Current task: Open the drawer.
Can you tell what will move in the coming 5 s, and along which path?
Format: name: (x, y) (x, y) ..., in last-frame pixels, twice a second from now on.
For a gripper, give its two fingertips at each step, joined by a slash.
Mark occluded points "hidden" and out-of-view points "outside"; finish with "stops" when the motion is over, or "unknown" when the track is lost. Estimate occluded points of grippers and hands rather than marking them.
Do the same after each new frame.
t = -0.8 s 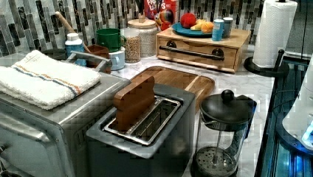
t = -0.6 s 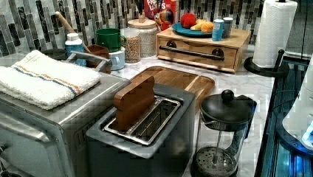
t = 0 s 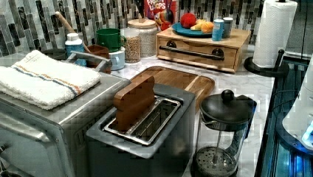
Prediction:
robot gripper: (142, 16)/(166, 12) (145, 24)/(164, 19) (158, 31)/(172, 24) (167, 31)/(179, 25) (168, 32)/(181, 26) (170, 38)/(183, 32) (170, 47)/(184, 40) (171, 56)/(185, 49) (173, 64)/(186, 56) (173, 63)/(187, 55) (170, 63)/(185, 56)

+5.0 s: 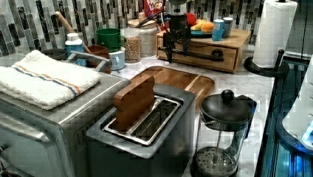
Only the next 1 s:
wooden drawer with black handle: (198, 51) (192, 56) (187, 62)
robot gripper: (170, 63)/(185, 56) (161, 70)/(177, 62) (151, 77)/(169, 68)

